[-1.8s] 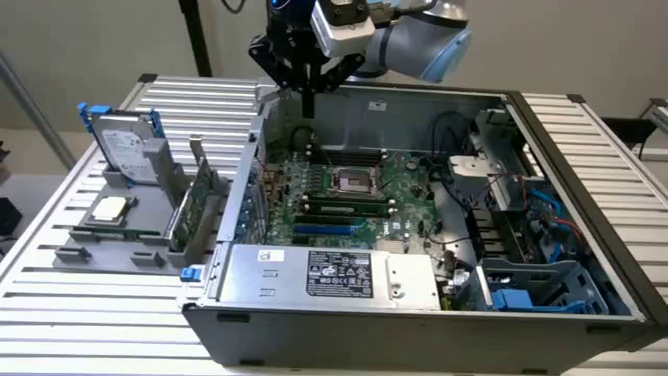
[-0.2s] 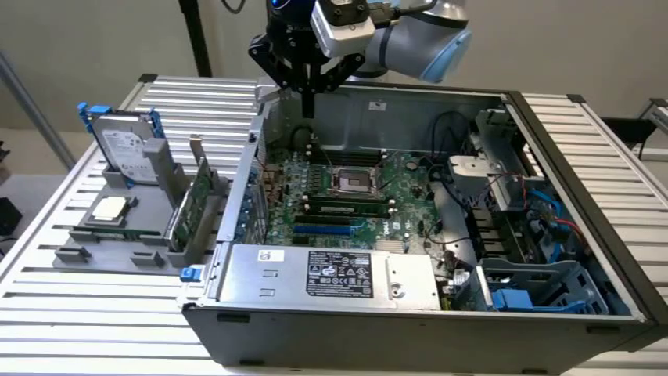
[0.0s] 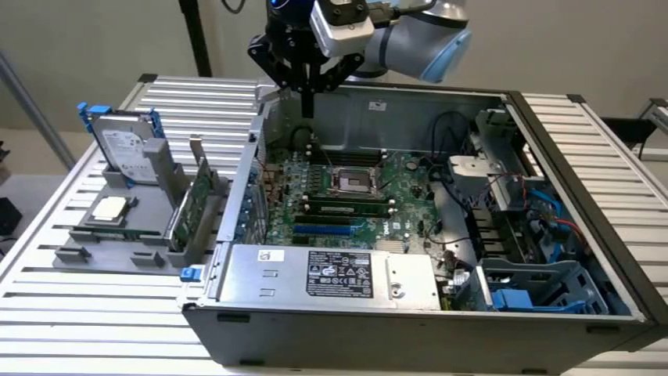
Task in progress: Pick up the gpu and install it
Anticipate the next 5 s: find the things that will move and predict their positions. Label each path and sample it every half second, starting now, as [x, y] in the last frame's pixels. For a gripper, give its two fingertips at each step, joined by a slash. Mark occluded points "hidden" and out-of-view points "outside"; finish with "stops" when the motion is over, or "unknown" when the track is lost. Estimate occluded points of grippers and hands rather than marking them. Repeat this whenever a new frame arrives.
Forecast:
gripper: [305, 113]/[305, 113] [287, 115]/[287, 115] [269, 116]/[269, 116] [251, 118]/[250, 118] [232, 120]/[231, 120] [213, 122]/[212, 122] [194, 125]/[193, 125] [175, 127]/[175, 127] [162, 129]/[161, 129] stops

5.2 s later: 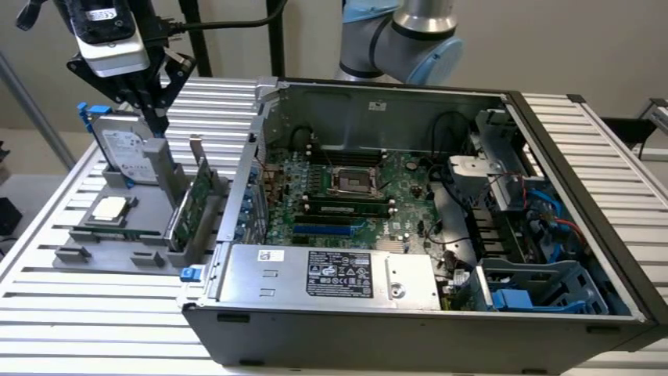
gripper: [161, 129]/[161, 129] [164, 129]/[158, 129] [174, 130]/[148, 128] [177, 130]/[146, 128] [178, 136]/[147, 134] [178, 142]/[148, 140] [178, 147]/[149, 145] [179, 153]/[150, 151] [181, 158]/[152, 156] [183, 163]/[154, 161] [184, 168]/[156, 166]

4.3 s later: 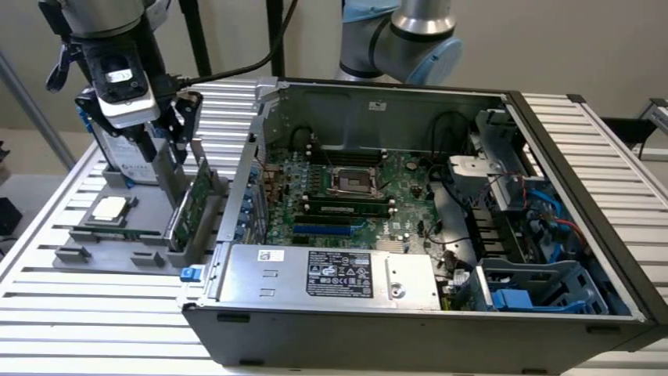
gripper: [182, 161]/[153, 159] [184, 166]/[156, 164] [186, 171]/[158, 169] [187, 175]/[160, 173] [189, 180]/[162, 178] [191, 184]/[164, 183] [193, 189]/[166, 187] [194, 193]/[168, 191] [196, 197]/[170, 195] [197, 201]/[172, 199] [199, 204]/[174, 202]

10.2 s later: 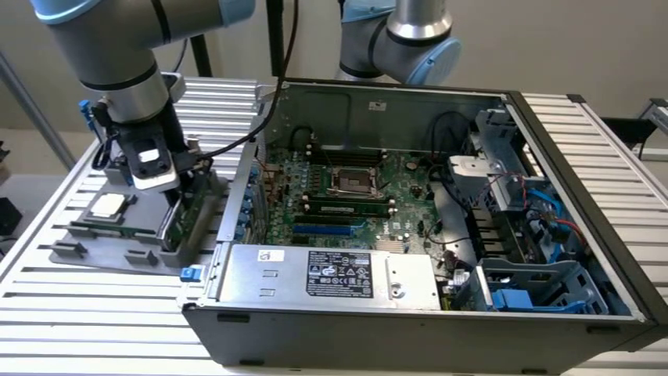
green graphics card: [185, 205] [185, 205] [186, 206] [187, 207] [186, 206] [185, 204] [182, 198] [177, 189] [173, 178] [170, 168] [172, 159]
gripper: [188, 204]/[177, 203] [188, 204]/[177, 204] [191, 204]/[180, 204] [192, 204]/[180, 204] [192, 204]/[181, 204] [190, 200]/[179, 200] [186, 190]/[175, 190] [182, 179]/[170, 180] [178, 168]/[166, 168] [175, 156]/[162, 156] [177, 143]/[163, 143]

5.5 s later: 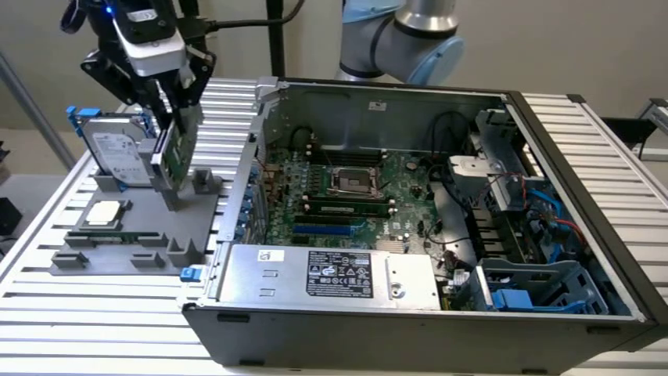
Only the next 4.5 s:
green graphics card: [177, 146] [188, 131] [201, 118] [215, 106] [232, 102] [252, 104] [272, 109] [294, 114] [315, 118] [336, 122]
gripper: [183, 129]/[169, 129] [194, 114]/[180, 114] [209, 98]/[194, 97] [224, 84]/[209, 84] [242, 80]/[226, 79] [261, 81]/[245, 80] [281, 87]/[266, 86] [301, 92]/[286, 92] [321, 98]/[306, 97] [341, 103]/[326, 102]

